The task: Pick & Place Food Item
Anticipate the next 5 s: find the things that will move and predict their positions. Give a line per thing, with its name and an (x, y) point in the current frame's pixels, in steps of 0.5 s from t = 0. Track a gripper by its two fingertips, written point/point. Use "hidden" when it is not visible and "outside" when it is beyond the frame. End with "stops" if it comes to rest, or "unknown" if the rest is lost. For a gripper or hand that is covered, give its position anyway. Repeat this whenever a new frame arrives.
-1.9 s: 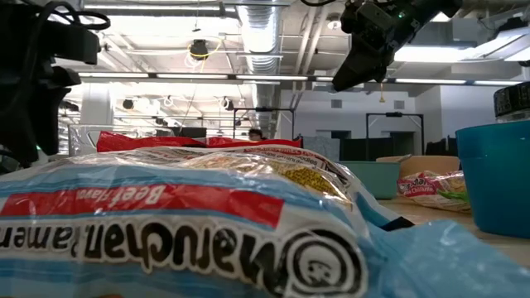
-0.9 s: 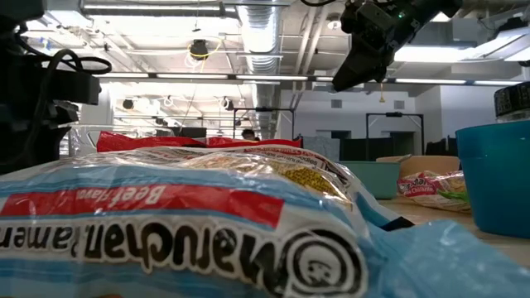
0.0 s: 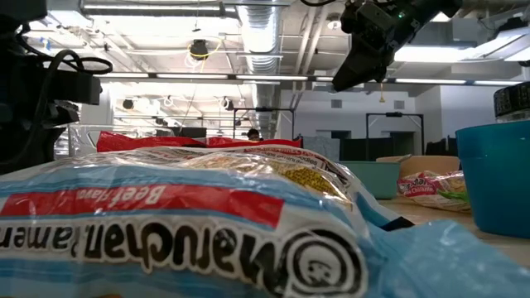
red and yellow ramen packet: hidden (98, 147) (48, 152) (15, 171) stops
robot's left gripper: (49, 195)/(49, 195) (79, 123)/(79, 123) (123, 55)/(123, 55) (116, 33)/(116, 33) (51, 127)/(51, 127) (18, 152)/(18, 152) (11, 154)/(4, 152) outside outside outside outside

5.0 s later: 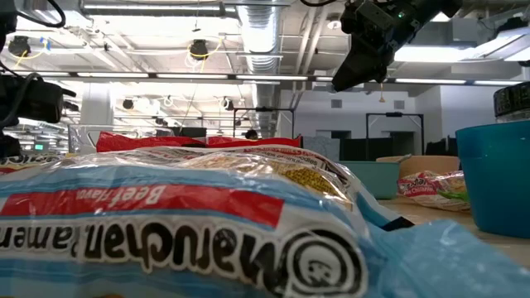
red and yellow ramen packet: (15, 171) (15, 171) (15, 171) (21, 172) (46, 169) (80, 126) (139, 60) (159, 77) (159, 98) (166, 120) (172, 142)
red-edged noodle packet: (201, 160) (201, 160) (201, 160) (201, 160) (214, 160) stops
robot's left gripper: outside outside outside outside (46, 160)/(46, 160) (95, 96)/(95, 96) outside (161, 38)/(161, 38) (162, 58)/(162, 58) (170, 90)/(170, 90) (163, 115)/(163, 115)

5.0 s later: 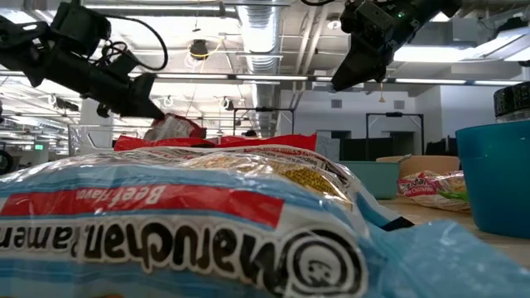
red and yellow ramen packet: (172, 142) (168, 146) (166, 147) (165, 149) stops
robot's left gripper: (163, 115)/(163, 115) (155, 123)/(155, 123) (154, 123)/(155, 123) (148, 124)/(156, 123) (143, 125)/(156, 122) (147, 117)/(160, 113) (169, 94)/(177, 86) (183, 53)/(184, 43) (189, 49)/(188, 40) (193, 58)/(193, 54) (199, 33)/(199, 33)
robot's right gripper: (333, 84)/(335, 89) (333, 83)/(335, 89) (333, 83)/(335, 89) (333, 83)/(335, 89) (333, 84)/(335, 89) (333, 84)/(335, 89) (334, 84)/(335, 89) (334, 84)/(335, 89) (351, 93)/(351, 98) (367, 104)/(369, 109) (365, 100)/(366, 102)

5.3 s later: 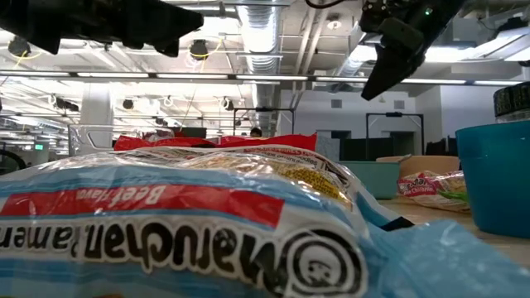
robot's left gripper: (203, 22)/(203, 22) (196, 25)/(196, 25) outside outside outside outside outside outside outside outside outside
robot's right gripper: (363, 97)/(365, 98) (361, 95)/(363, 97) (357, 92)/(360, 94) (355, 91)/(358, 93) (355, 91)/(358, 93) (354, 89)/(357, 92) (354, 90)/(357, 92) (349, 85)/(352, 88) stops

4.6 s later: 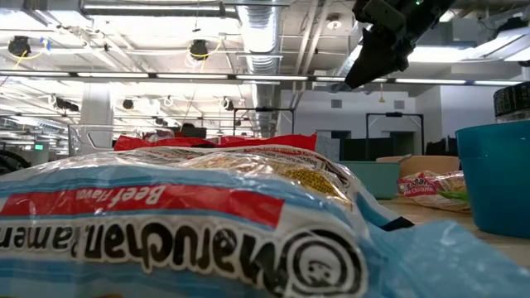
red-edged noodle packet: (217, 160) (217, 160) (217, 160) (217, 160) (218, 160) (218, 160) (220, 160) (227, 160) (234, 161) (238, 161) (241, 161)
seasoning jar with gold lid: hidden hidden (58, 124) (79, 126) (94, 127) (95, 127) (100, 128) (114, 130) (126, 132) (130, 133) (133, 134)
robot's left gripper: outside outside outside (78, 127)/(30, 109) (75, 125)/(24, 103) (97, 136)/(38, 111) (99, 162)/(43, 156) (103, 160)/(57, 147) (127, 161)/(86, 151) (137, 175)/(90, 161) (168, 160)/(122, 151)

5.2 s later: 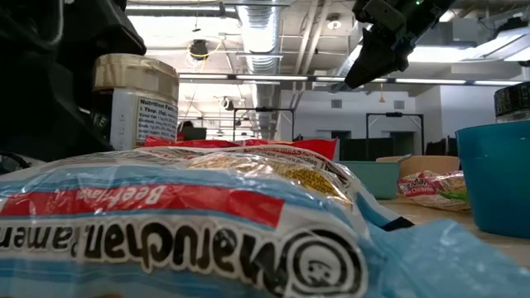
red-edged noodle packet: (241, 161) (249, 163) (254, 163) (257, 163) stops
seasoning jar with gold lid: (133, 134) (139, 133) (144, 129) (147, 123) (161, 62) (199, 37) (217, 63) (233, 73) (242, 66) (260, 73) (286, 72)
robot's left gripper: (170, 178)/(127, 177) (175, 199)/(129, 212) (174, 198)/(137, 207) (179, 193)/(148, 202) (192, 125)/(170, 108) (219, 84)/(218, 60) (231, 106)/(232, 88) (249, 117)/(251, 100) (256, 106)/(257, 88) (280, 115)/(282, 96) (305, 115)/(309, 93)
robot's right gripper: (347, 83)/(350, 86) (346, 82)/(350, 86) (346, 82)/(350, 86) (342, 78)/(346, 82) (340, 76)/(343, 80) (336, 68)/(339, 73) (320, 96)/(321, 99) (314, 107)/(316, 110) (323, 69)/(322, 79) (322, 52)/(319, 71) (326, 42)/(318, 79)

